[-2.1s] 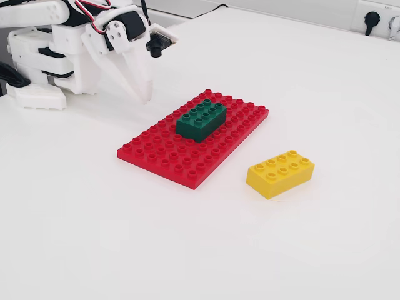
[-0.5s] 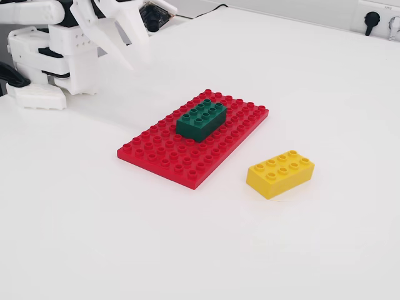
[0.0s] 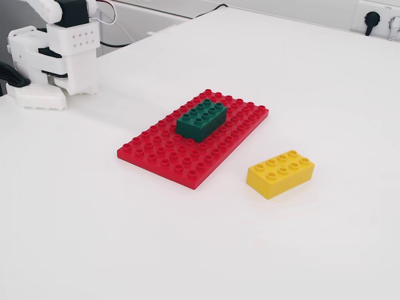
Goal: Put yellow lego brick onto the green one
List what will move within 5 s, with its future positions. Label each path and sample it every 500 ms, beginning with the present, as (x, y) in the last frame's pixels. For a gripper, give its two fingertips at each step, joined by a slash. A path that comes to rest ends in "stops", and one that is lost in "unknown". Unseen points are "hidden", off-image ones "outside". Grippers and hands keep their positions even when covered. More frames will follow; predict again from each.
yellow lego brick: (280, 174) (280, 174) (280, 174) (280, 174) (280, 174) (280, 174) (280, 174) (279, 173) (277, 172) (276, 171) (270, 165)
white robot gripper: outside (201, 47)/(229, 46) (230, 93)/(269, 97) (246, 112)/(292, 119) (255, 120)/(298, 132) (254, 137)/(291, 157) (254, 143)/(288, 165) (255, 147)/(289, 171) (248, 159)/(280, 182) (249, 160)/(281, 182) (248, 159)/(279, 186)

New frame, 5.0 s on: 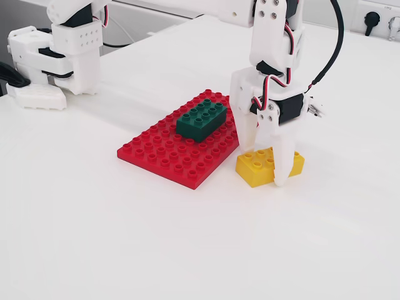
yellow lego brick: (270, 165) (268, 163) (267, 139) (266, 115) (246, 78) (209, 65) (188, 79) (191, 89) (192, 98) (197, 101) (201, 103)
white robot gripper: (248, 159)/(279, 186) (249, 159)/(275, 182) (247, 134)/(274, 157) (245, 110)/(273, 132) (225, 74)/(255, 94) (188, 64)/(221, 77) (168, 77)/(200, 91) (171, 87)/(202, 102) (173, 96)/(203, 112) (178, 99)/(209, 115) (182, 102)/(214, 118)

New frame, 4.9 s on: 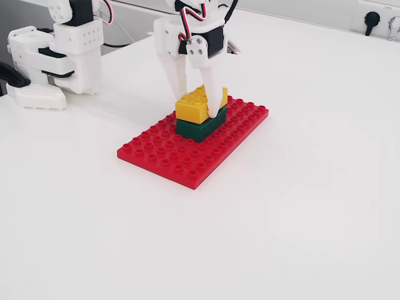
white robot gripper: (182, 102)/(213, 118) (180, 103)/(219, 121) (182, 98)/(224, 109) (168, 74)/(194, 77) (154, 70)/(167, 69) (148, 87)/(157, 85) (142, 105)/(147, 101) stops

